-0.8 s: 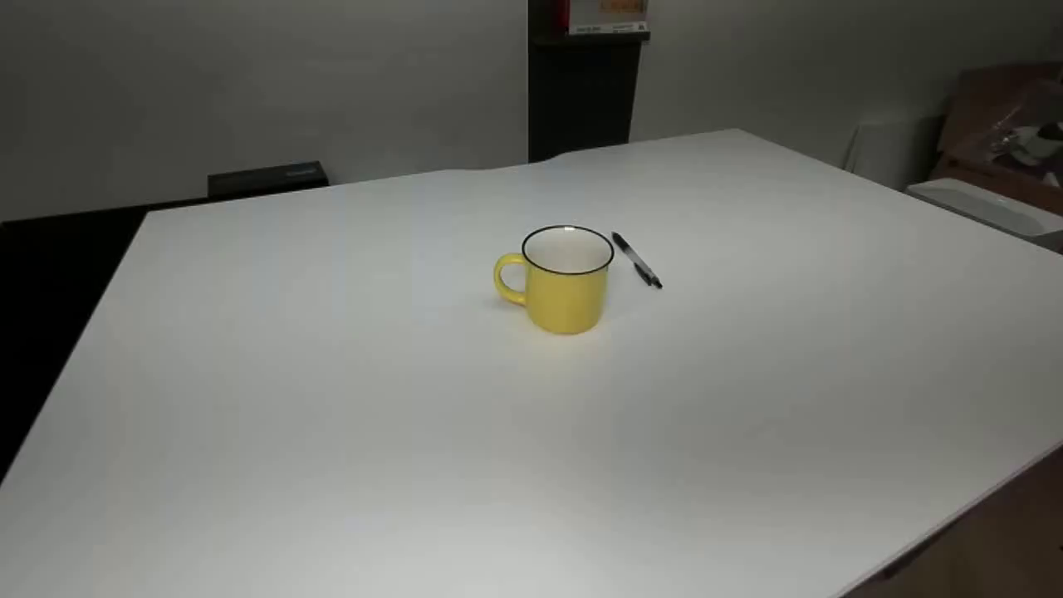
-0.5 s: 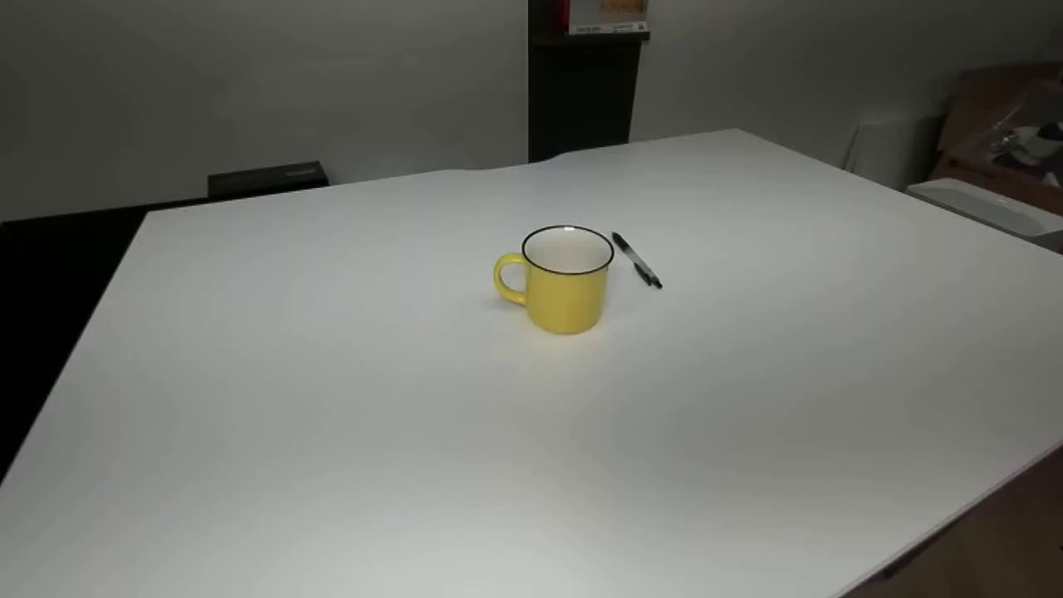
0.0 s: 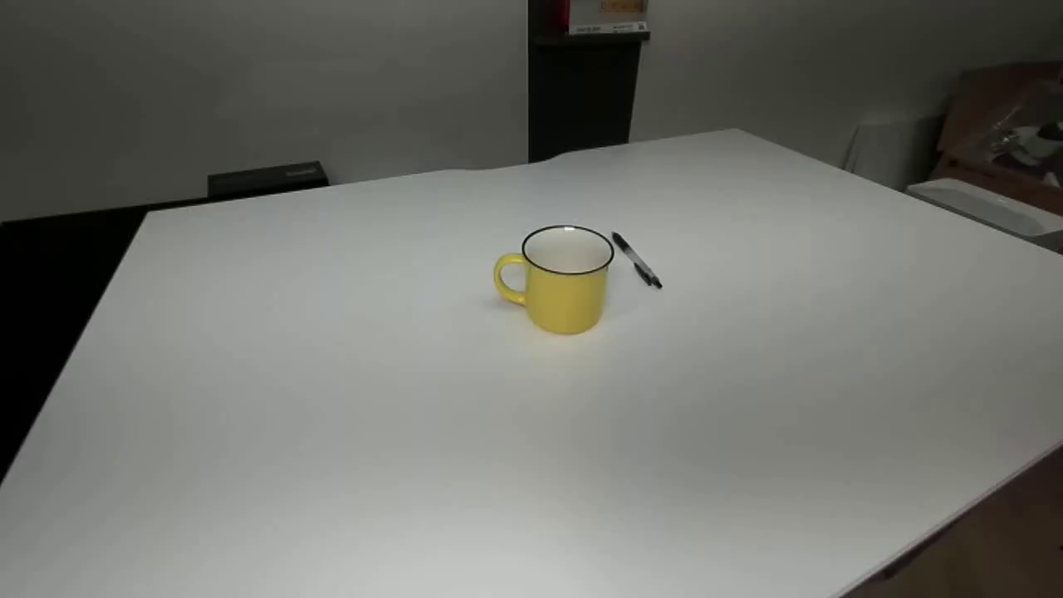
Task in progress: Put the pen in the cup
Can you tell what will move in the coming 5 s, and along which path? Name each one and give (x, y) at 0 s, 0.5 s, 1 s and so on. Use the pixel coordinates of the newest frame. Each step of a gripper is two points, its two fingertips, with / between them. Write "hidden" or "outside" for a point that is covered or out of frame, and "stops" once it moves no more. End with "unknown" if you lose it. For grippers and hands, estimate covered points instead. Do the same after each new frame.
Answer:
gripper: outside outside outside/(863, 9) (828, 70)/(750, 92) (824, 77)/(748, 98) (766, 148)/(700, 162) (703, 189)/(647, 207) (669, 207)/(616, 227) (667, 225)/(614, 245) (674, 237)/(620, 256) (680, 246)/(626, 265)

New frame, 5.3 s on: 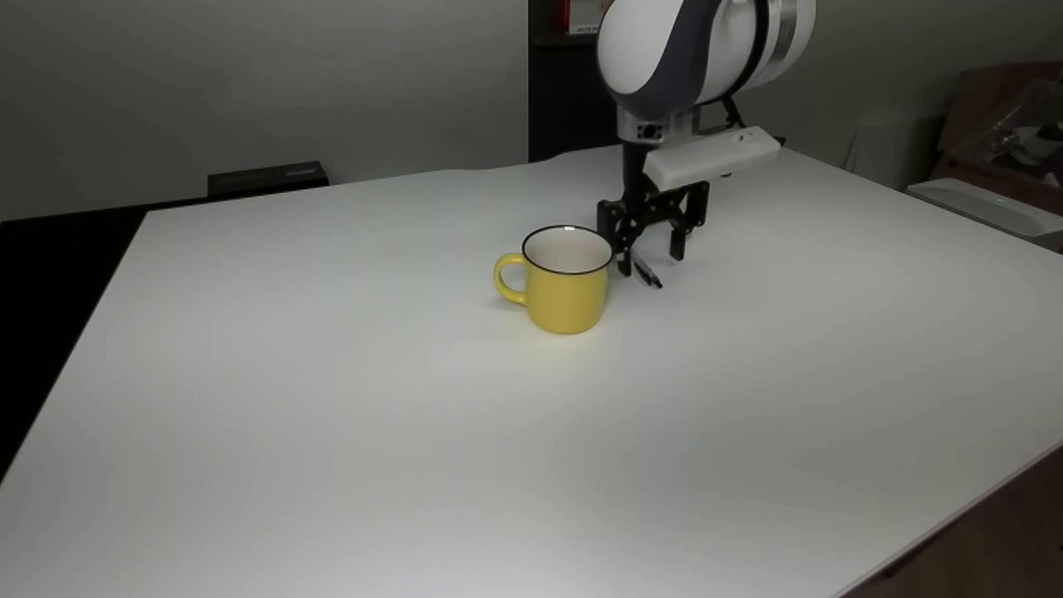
black and clear pen: (636, 259) (640, 258) (645, 237) (663, 198) (734, 106) (725, 118) (679, 171) (649, 195) (627, 209) (611, 229) (595, 248)
gripper: (673, 258)/(626, 274) (651, 261)/(631, 267) (644, 256)/(635, 258) (661, 204)/(652, 207) (743, 104)/(732, 108) (730, 115)/(721, 119) (683, 183)/(674, 187) (646, 203)/(637, 208) (634, 212)/(626, 217) (629, 224)/(619, 229) (628, 211)/(593, 229)

